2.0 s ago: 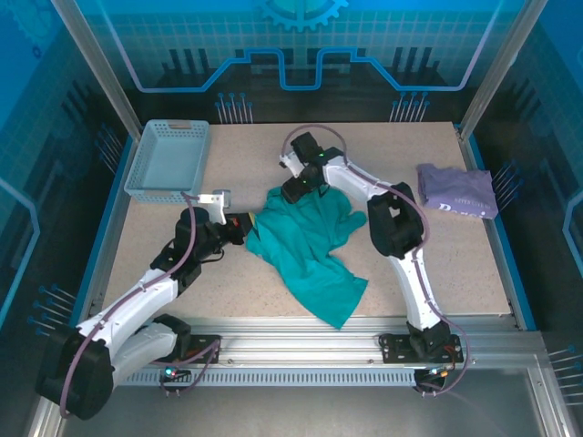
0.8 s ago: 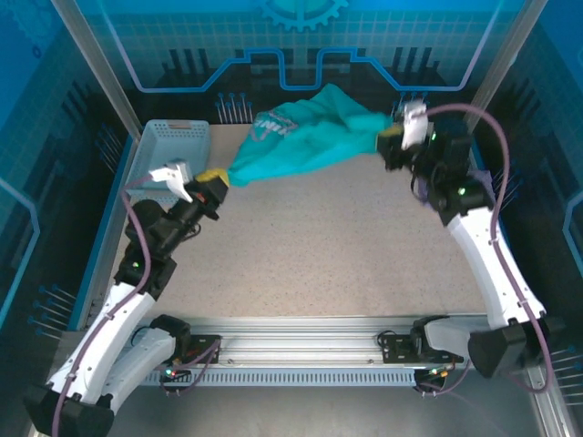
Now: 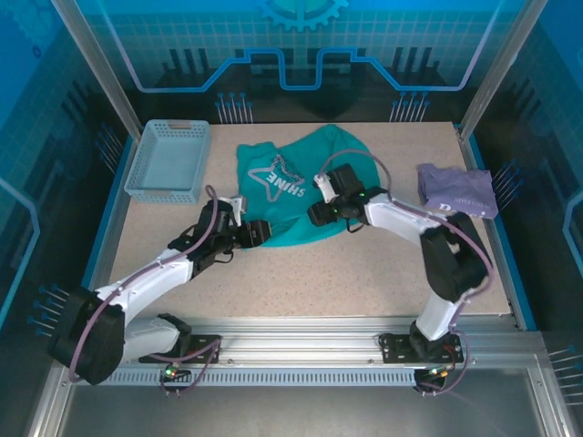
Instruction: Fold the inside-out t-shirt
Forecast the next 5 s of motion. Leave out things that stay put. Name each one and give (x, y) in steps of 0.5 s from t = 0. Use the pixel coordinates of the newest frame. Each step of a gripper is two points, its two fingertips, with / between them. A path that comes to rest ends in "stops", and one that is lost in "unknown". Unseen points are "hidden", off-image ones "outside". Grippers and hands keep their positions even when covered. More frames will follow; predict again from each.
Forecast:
teal t-shirt: (307, 187) (307, 189) (307, 200) (307, 200) (307, 202) (310, 213) (306, 216) (306, 218) stops
robot's left gripper: (253, 230)/(268, 228) (259, 220)/(276, 224) (288, 202)/(304, 215) (297, 206)/(303, 211) (309, 214)/(309, 214) (305, 217)/(305, 217) (290, 207)/(290, 207) stops
robot's right gripper: (313, 214)/(330, 206) (312, 202)/(312, 202) (316, 199)/(316, 199) (318, 202)/(319, 202) (334, 220)/(347, 214) (310, 237)/(328, 229) (325, 220)/(328, 218) (333, 230)/(345, 225) (306, 250)/(312, 246) (291, 256)/(294, 254) (294, 244)/(301, 240)

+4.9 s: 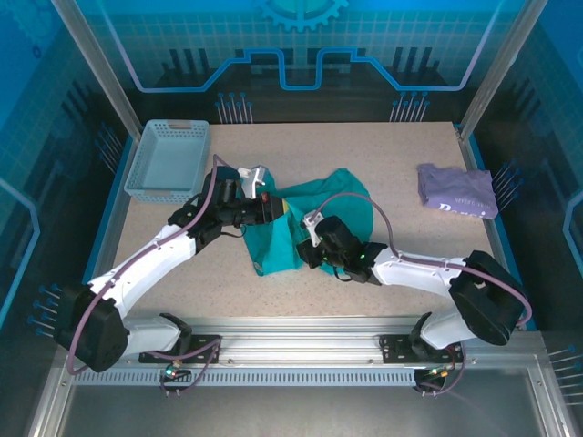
teal t-shirt: (308, 220) (307, 221) (303, 218) (305, 219) (305, 220) (306, 220) (307, 222) (308, 224) (308, 227) (308, 230) (308, 233)
robot's left gripper: (286, 207)/(287, 207) (281, 206)/(281, 206) (254, 206)/(256, 205) (258, 224)/(271, 227) (274, 236)/(286, 240) (283, 220)/(295, 224) (296, 216)/(296, 216) (294, 229)/(294, 229) (293, 235)/(293, 235) (292, 238)/(292, 238) (255, 213)/(263, 215)
robot's right gripper: (299, 245)/(304, 243) (291, 231)/(292, 231) (301, 230)/(301, 230) (302, 230)/(302, 230) (304, 229)/(304, 229) (305, 228)/(305, 227) (322, 220)/(323, 220) (335, 219)/(336, 219) (321, 236)/(331, 223) (305, 227)/(308, 222) (298, 224)/(298, 224)

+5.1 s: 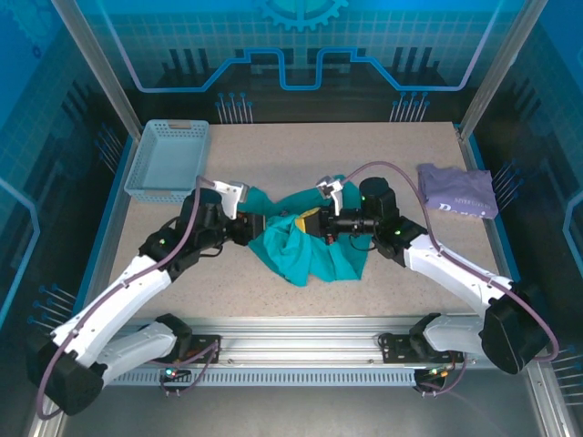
robot's left gripper: (253, 216)/(263, 219) (271, 230)/(282, 233) (282, 227)/(295, 228) (294, 213)/(294, 213) (291, 223)/(291, 223) (290, 227)/(290, 227) (290, 227)/(290, 227) (273, 213)/(273, 213) (261, 219)/(270, 222) (270, 222)/(286, 236) (283, 230)/(286, 233)
robot's right gripper: (297, 221)/(297, 221) (299, 217)/(299, 217) (302, 219)/(302, 219) (311, 221)/(311, 220) (319, 225)/(323, 221) (316, 243)/(324, 227) (312, 230)/(312, 229) (323, 220)/(323, 220) (307, 221)/(307, 221) stops

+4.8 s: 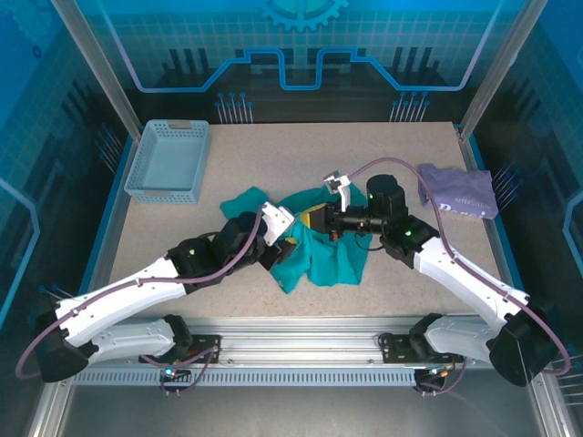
robot's left gripper: (278, 226)/(292, 239) (294, 227)/(294, 227) (298, 221)/(298, 222) (298, 221)/(298, 221) (278, 212)/(279, 212) (265, 215)/(272, 219) (288, 231)/(292, 236) (297, 228)/(298, 229) (305, 222)/(305, 222) (303, 221)/(303, 221) (285, 214)/(286, 214)
robot's right gripper: (303, 216)/(303, 216) (315, 212)/(316, 211) (321, 234)/(331, 227) (309, 239)/(311, 238) (308, 235)/(308, 234) (303, 233)/(303, 232) (302, 233)/(302, 232) (302, 232)/(302, 232) (312, 231)/(321, 224) (297, 245)/(307, 234) (307, 230)/(307, 230)

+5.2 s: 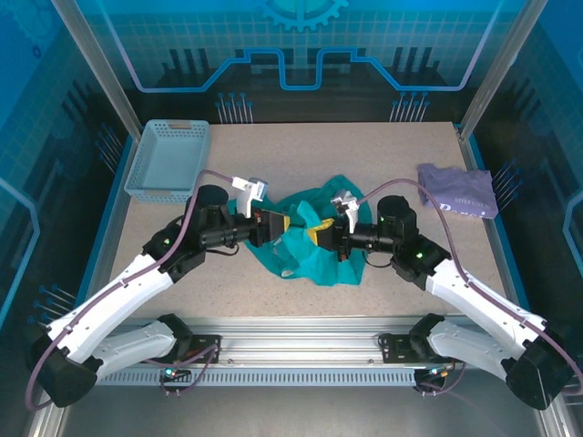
robot's left gripper: (285, 218)/(289, 220) (279, 217)/(291, 222) (296, 214)/(301, 216) (291, 211)/(291, 211) (291, 209)/(291, 209) (292, 212)/(292, 212) (279, 206)/(281, 207) (262, 205)/(273, 211) (287, 222)/(294, 228) (294, 223)/(295, 224) (298, 221)/(298, 221)
robot's right gripper: (309, 231)/(309, 231) (311, 235)/(311, 234) (313, 239)/(313, 239) (320, 223)/(322, 219) (318, 243)/(327, 227) (308, 229)/(322, 208) (308, 214)/(308, 213) (304, 219)/(304, 218) (305, 218)/(305, 218) (307, 218)/(307, 218) (316, 218)/(323, 211)

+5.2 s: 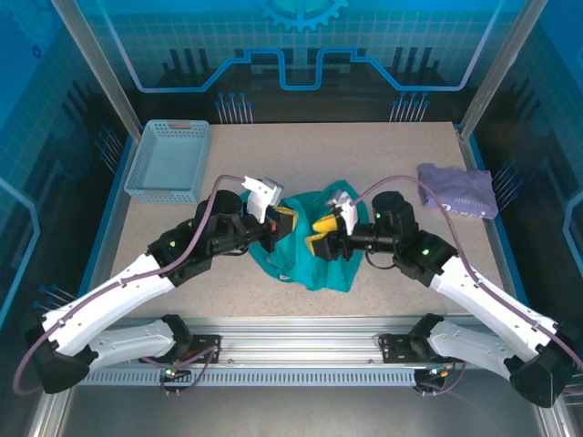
robot's left gripper: (296, 215)/(297, 216) (292, 216)/(298, 222) (265, 209)/(280, 209) (260, 216)/(277, 214) (241, 239)/(261, 238) (239, 264)/(260, 265) (235, 262)/(257, 263) (265, 258)/(283, 266) (293, 263)/(307, 280) (299, 278)/(310, 293) (273, 268)/(273, 268)
robot's right gripper: (307, 240)/(315, 227) (305, 236)/(306, 235) (314, 245)/(314, 244) (297, 251)/(298, 248) (286, 278)/(290, 266) (290, 300)/(298, 285) (288, 279)/(288, 278) (291, 229)/(292, 229) (291, 226)/(293, 226) (295, 228)/(297, 228) (298, 226)/(302, 225)

